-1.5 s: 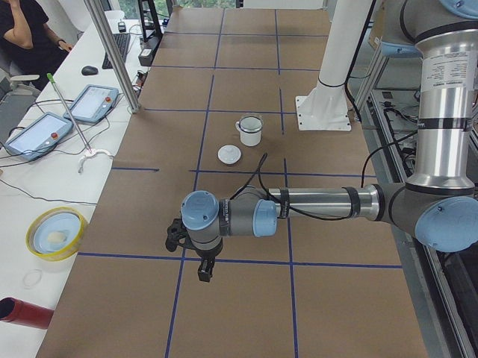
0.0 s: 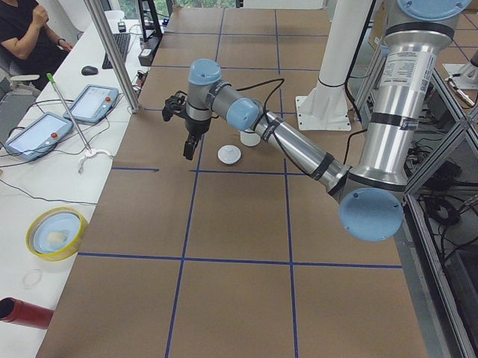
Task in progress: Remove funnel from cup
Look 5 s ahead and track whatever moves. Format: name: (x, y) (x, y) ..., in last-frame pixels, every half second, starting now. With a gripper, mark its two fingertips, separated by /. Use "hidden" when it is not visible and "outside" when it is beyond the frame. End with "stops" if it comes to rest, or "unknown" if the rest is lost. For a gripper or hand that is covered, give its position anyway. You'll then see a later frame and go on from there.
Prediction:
clear glass funnel: hidden hidden (251, 123) (251, 123) (251, 123) (250, 123) (250, 122) (250, 116) (250, 108) (240, 103) (216, 103)
robot's left gripper: (188, 161)/(197, 142) (216, 134)/(220, 118) (240, 118)/(239, 104) (249, 119)/(247, 108) (249, 120)/(248, 114) (248, 119)/(247, 115) (248, 115)/(248, 114) (249, 107)/(248, 107) (250, 99)/(250, 98) (241, 90)/(241, 89) (216, 85)/(216, 84)

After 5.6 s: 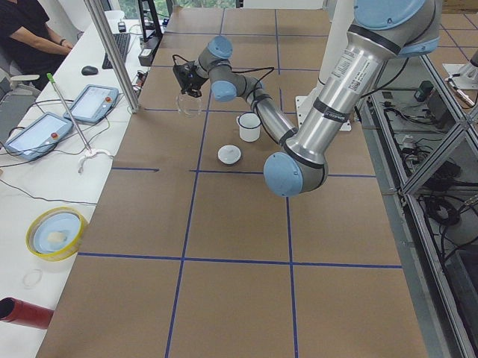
clear glass funnel: (189, 104) (186, 118) (184, 131) (184, 138) stops
robot's left gripper: (183, 94)/(183, 93) (172, 108)/(171, 107) (182, 121)/(181, 120) (180, 130)/(179, 129) (182, 134)/(177, 127) (188, 137)/(178, 121) (206, 137)/(198, 120) (220, 141)/(217, 125) (223, 151)/(223, 137) (224, 155)/(224, 141) (227, 156)/(225, 142)

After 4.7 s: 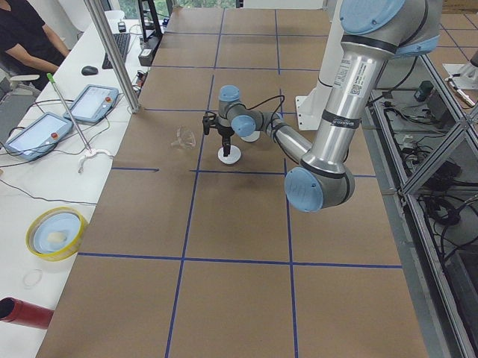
white round lid: (229, 154) (229, 154) (229, 154) (229, 154) (229, 154) (230, 153) (231, 152) (234, 141) (239, 123) (243, 120) (248, 118)
robot's left gripper: (226, 156)/(225, 142) (227, 156)/(226, 143) (227, 155)/(226, 145) (227, 154)/(226, 147) (228, 154)/(227, 147) (229, 154)/(228, 147) (230, 153)/(229, 148) (233, 142)/(232, 137) (239, 122)/(237, 116) (243, 112)/(242, 106) (250, 114)/(248, 108)

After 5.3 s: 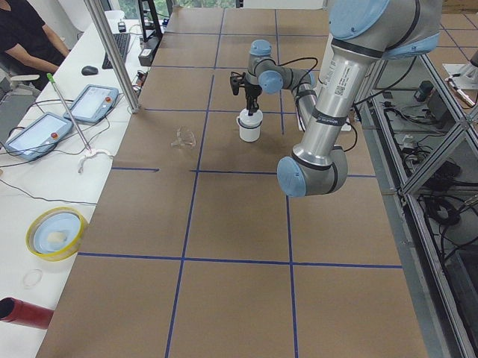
robot's left gripper: (251, 116)/(249, 110) (251, 116)/(249, 111) (250, 116)/(249, 111) (250, 117)/(249, 111) (250, 117)/(249, 111) (251, 118)/(248, 104) (252, 117)/(249, 104) (258, 116)/(254, 103) stops

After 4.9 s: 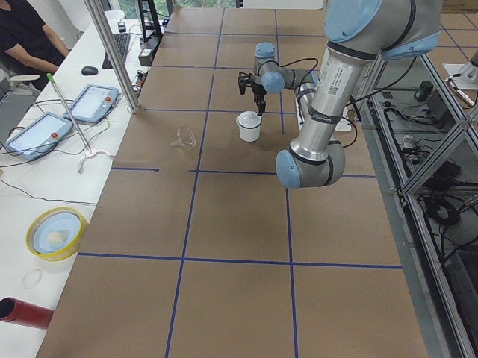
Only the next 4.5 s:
robot's left gripper: (260, 116)/(257, 103) (251, 110)/(248, 95) (234, 119)/(234, 104) (204, 138)/(210, 122) (170, 187)/(182, 168) (188, 244)/(196, 218) (203, 259)/(209, 232) (206, 262)/(212, 235) stops

